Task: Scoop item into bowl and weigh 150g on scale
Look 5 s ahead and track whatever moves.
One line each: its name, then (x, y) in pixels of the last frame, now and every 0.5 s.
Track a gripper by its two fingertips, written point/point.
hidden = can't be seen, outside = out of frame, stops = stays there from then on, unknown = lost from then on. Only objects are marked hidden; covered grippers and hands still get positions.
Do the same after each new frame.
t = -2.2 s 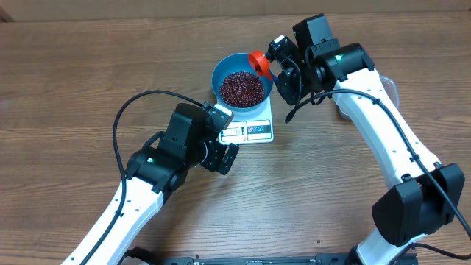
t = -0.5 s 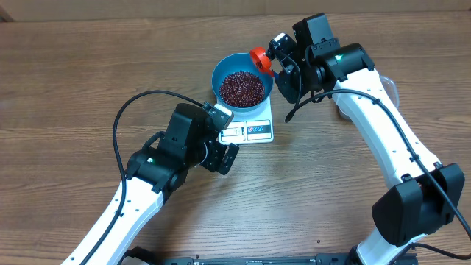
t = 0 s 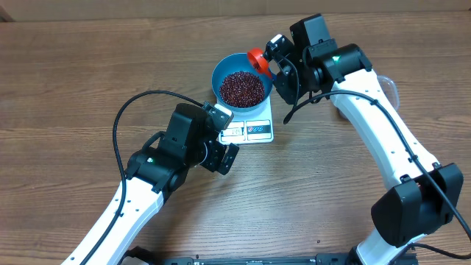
orange scoop with blue handle: (262, 65) (260, 65) (260, 65) (260, 65) (261, 65) (262, 66) (263, 67) (262, 69) (263, 71) (288, 64) (332, 66)
robot's right gripper: (281, 84)/(281, 84) (279, 84)/(279, 84) (280, 84)/(280, 84) (280, 84)/(280, 84) (281, 85)/(281, 85) (282, 86)/(282, 86) (282, 86)/(282, 86) (283, 87)/(283, 87) (282, 91)/(282, 91) (297, 88)/(297, 88) (371, 85)/(371, 85)

